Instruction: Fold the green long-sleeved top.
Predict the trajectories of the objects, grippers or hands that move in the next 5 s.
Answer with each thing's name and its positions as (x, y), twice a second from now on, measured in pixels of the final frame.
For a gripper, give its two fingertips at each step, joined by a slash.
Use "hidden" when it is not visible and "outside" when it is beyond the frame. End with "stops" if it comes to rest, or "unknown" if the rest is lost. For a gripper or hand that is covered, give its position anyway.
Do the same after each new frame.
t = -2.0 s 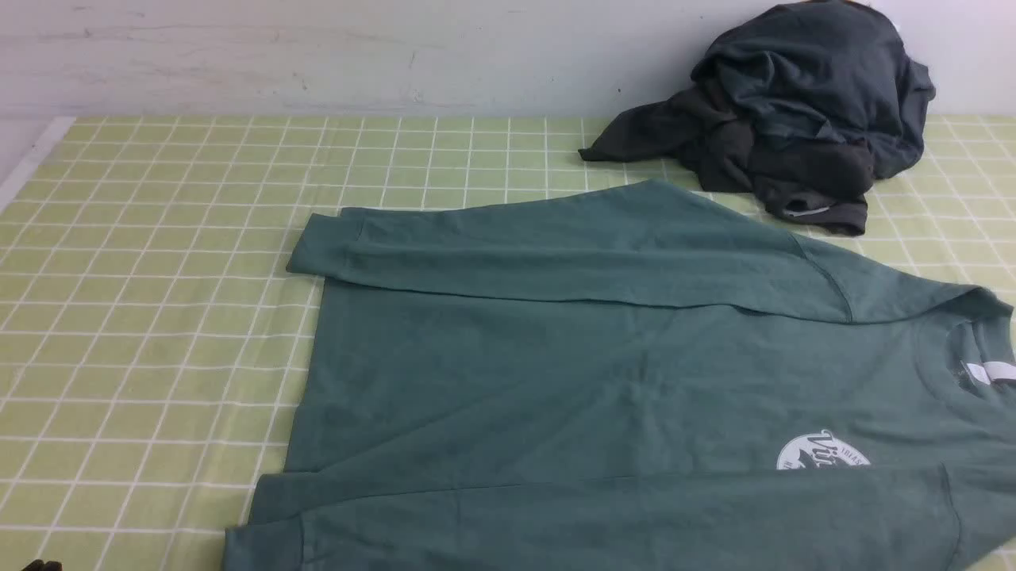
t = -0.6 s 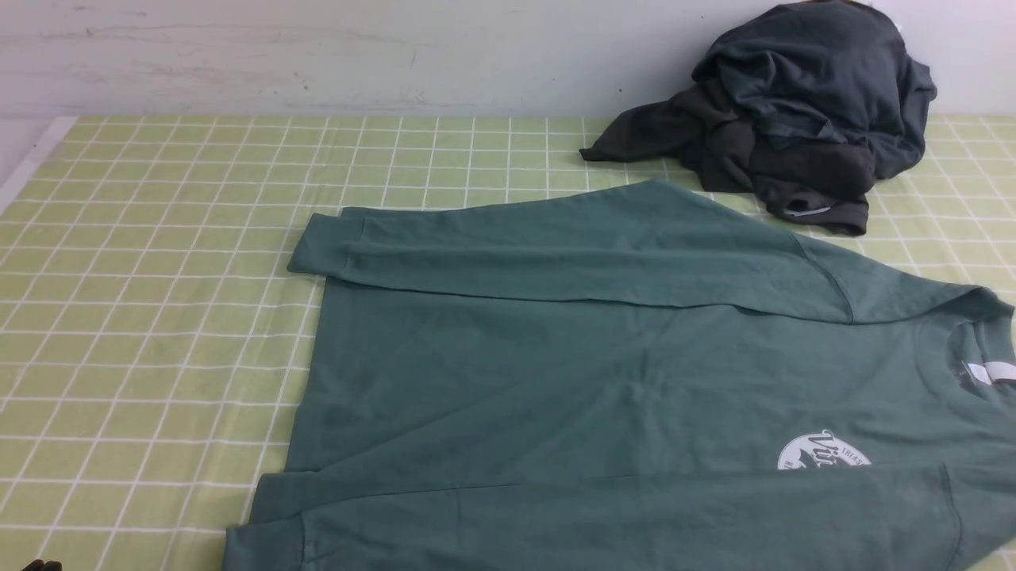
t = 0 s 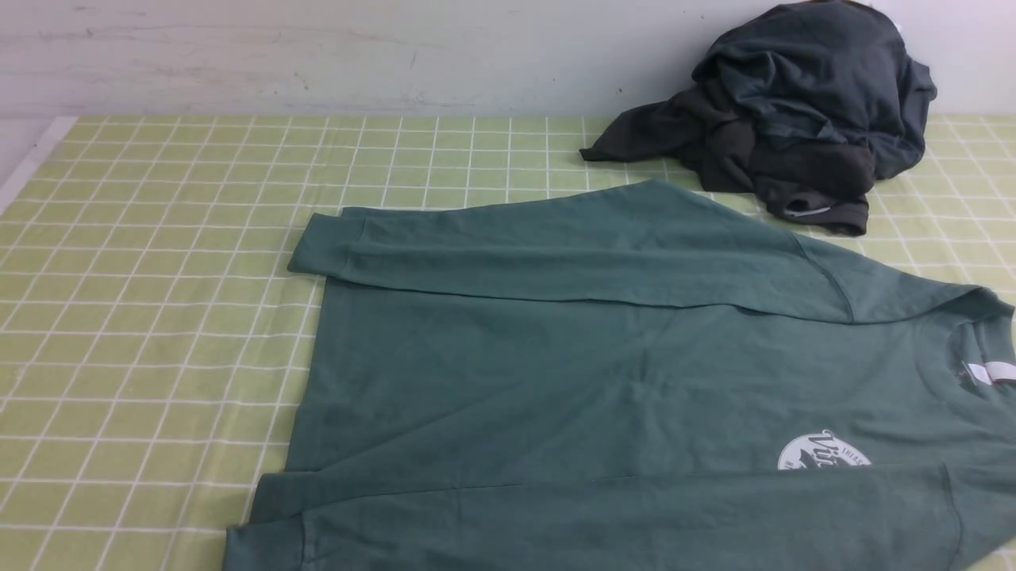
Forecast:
robot's left gripper: outside outside outside (184, 559)/(184, 559) outside (238, 543)/(241, 544) outside outside outside outside (242, 535)/(244, 535)
robot's right gripper: outside outside outside outside outside outside outside outside outside outside (769, 564)/(770, 563)

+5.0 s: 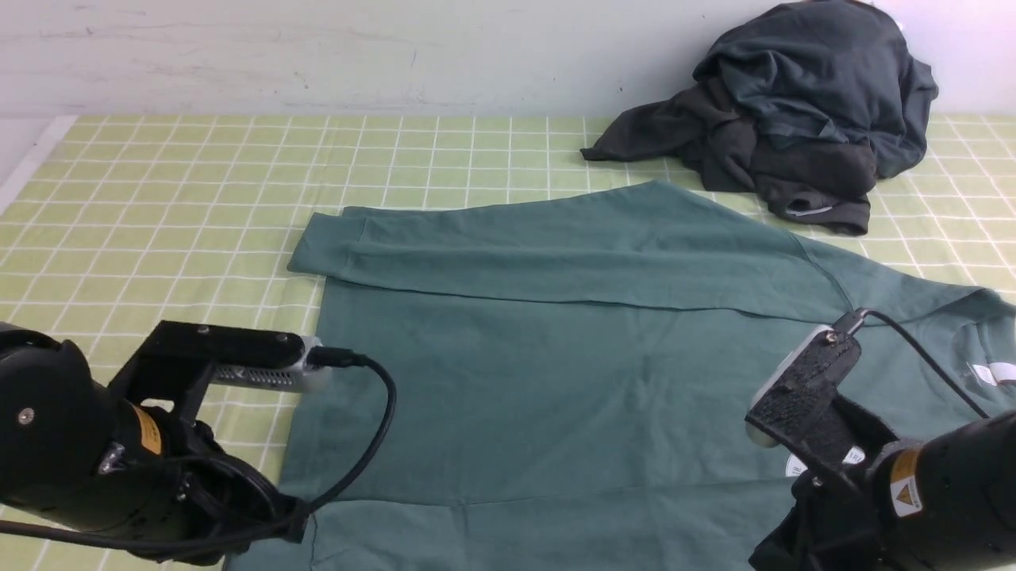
robot's left gripper: (242, 535)/(244, 535) outside (244, 565)/(247, 565) (278, 360)/(280, 361) (310, 314)/(312, 315) (296, 248)/(332, 250) (311, 261)/(329, 259) (299, 224)/(303, 224) (264, 446)/(273, 449) (272, 527)/outside outside
robot's right gripper: (769, 564)/(770, 563) (768, 569)/(769, 569) outside (782, 568)/(783, 566) (800, 550)/(801, 549) (793, 540)/(794, 539) (790, 535)/(791, 534) (791, 537)/(792, 536) (800, 549)/(801, 548) (811, 569)/(812, 568) outside

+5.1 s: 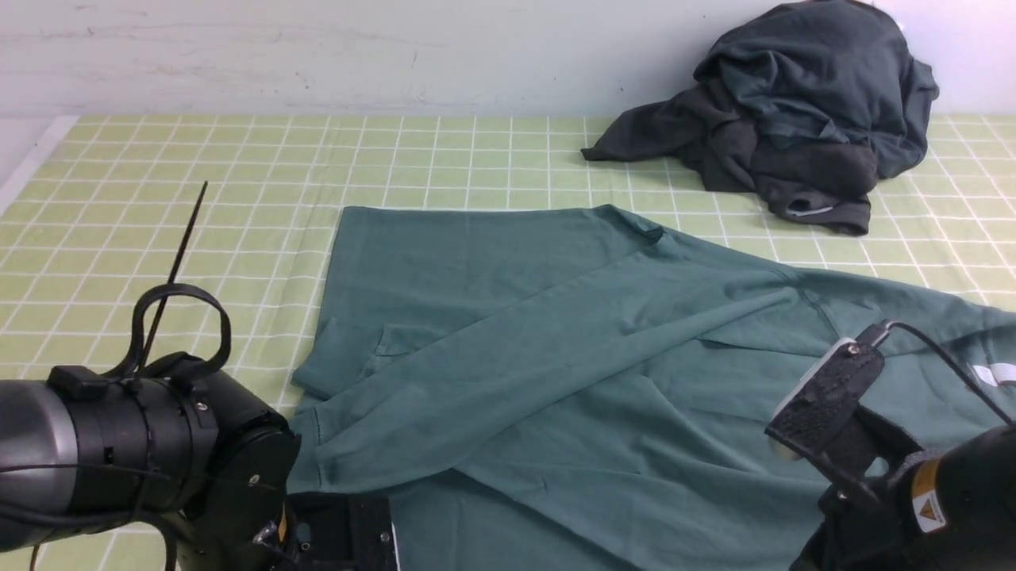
green long-sleeved top: (638, 406) (633, 409) (629, 412) (628, 413) (617, 373) (600, 305) (606, 300) (614, 308) stops
robot's left gripper: outside (252, 562)/(252, 564) outside outside (256, 507)/(257, 508) (279, 190)/(280, 191) (321, 208)/(331, 210) (268, 137)/(308, 149) (193, 302)/(211, 307) (85, 444)/(107, 450) (74, 452)/(74, 452)
robot's right gripper: outside (813, 494)/(814, 491) outside/(927, 542) (934, 563)/(923, 538) (957, 491)/(957, 488) (858, 253)/(859, 251) (815, 233)/(825, 220) (746, 259)/(751, 256) outside (987, 337)/outside (969, 372)/(998, 376)

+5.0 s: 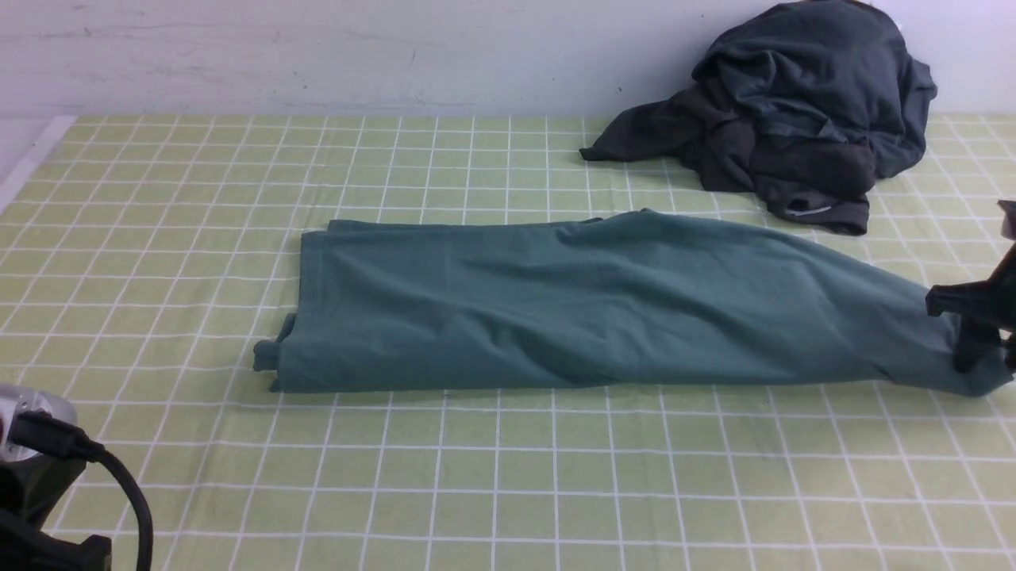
green long-sleeved top: (614, 308) (560, 296) (509, 297) (487, 311) stops
robot's right gripper: (963, 374)/(1000, 379) (945, 187)/(955, 188) (402, 173)/(410, 173) (319, 199)/(359, 193) (351, 326)/(353, 326) outside outside (997, 297)/(997, 297) (916, 465)/(916, 465) outside outside

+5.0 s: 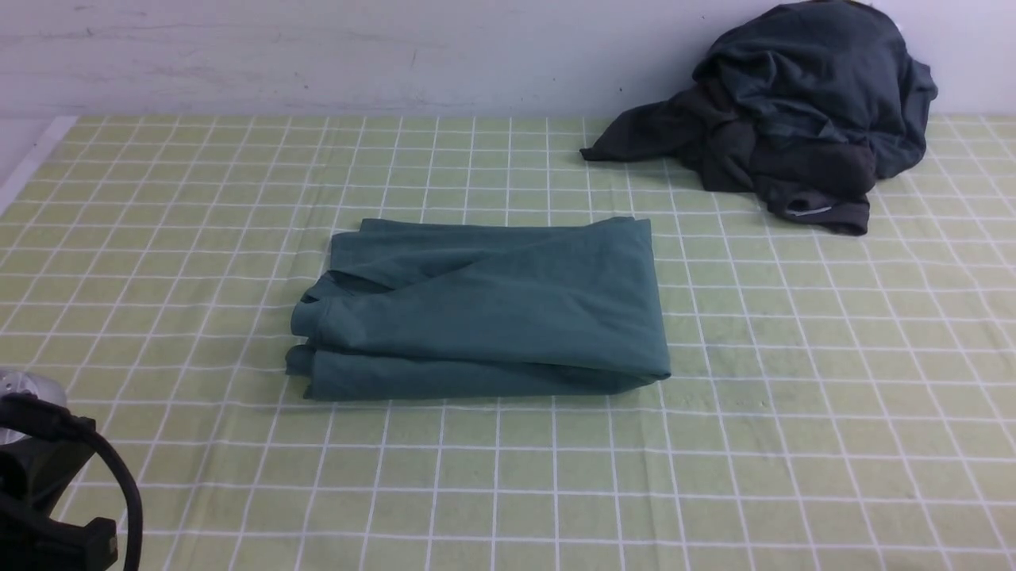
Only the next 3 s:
robot's left gripper: (84, 436)/(84, 436) (79, 443)/(79, 443) outside outside outside outside outside

